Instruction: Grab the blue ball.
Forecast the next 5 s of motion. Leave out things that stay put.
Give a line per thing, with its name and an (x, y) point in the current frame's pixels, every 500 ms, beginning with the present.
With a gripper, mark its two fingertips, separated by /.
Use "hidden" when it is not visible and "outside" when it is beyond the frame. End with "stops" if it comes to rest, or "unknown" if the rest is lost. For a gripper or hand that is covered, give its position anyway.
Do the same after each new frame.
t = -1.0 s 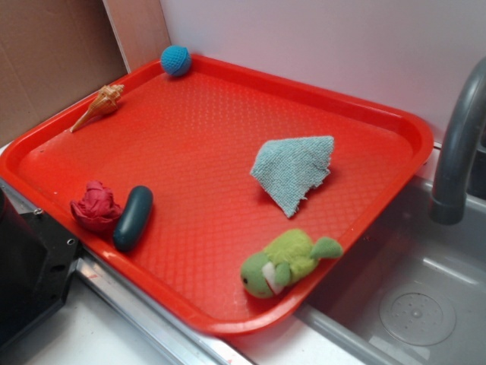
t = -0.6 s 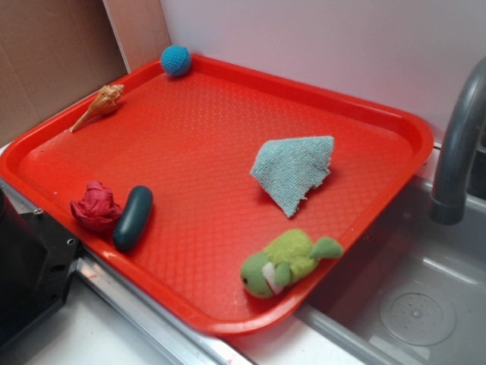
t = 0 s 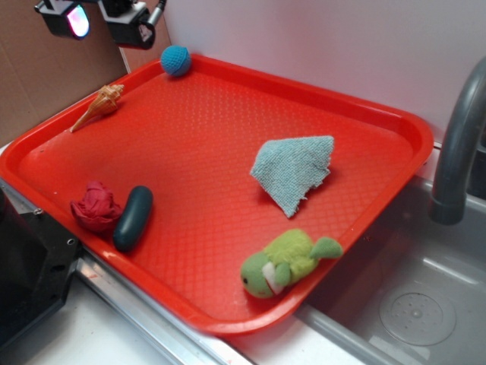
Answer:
robot's right gripper: (85, 36)/(137, 42) (103, 51)/(155, 56) (105, 45)/(155, 53) (130, 51)/(176, 49) (141, 62)/(186, 61) (147, 65)/(191, 67) (158, 69)/(191, 69) (167, 65)/(189, 64) (144, 51)/(160, 50) (153, 56)/(192, 57) (165, 69)/(206, 71)

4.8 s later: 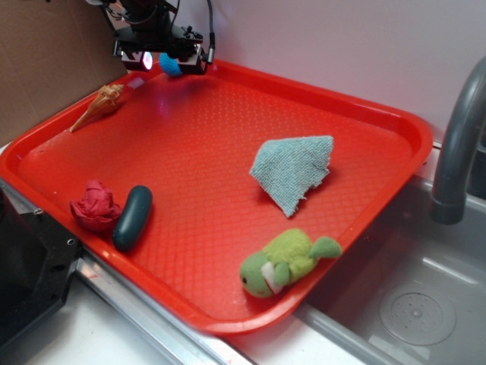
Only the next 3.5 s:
blue knitted ball: (174, 61) (174, 61) (167, 63) (166, 62) (166, 63) (167, 64) (161, 63) (141, 56)
robot's right gripper: (162, 64)/(204, 66) (165, 69)/(207, 72) (164, 67)/(200, 64) (148, 55)/(193, 48) (162, 66)/(204, 57) (173, 67)/(199, 62) (161, 54)/(180, 52) (142, 64)/(156, 67)

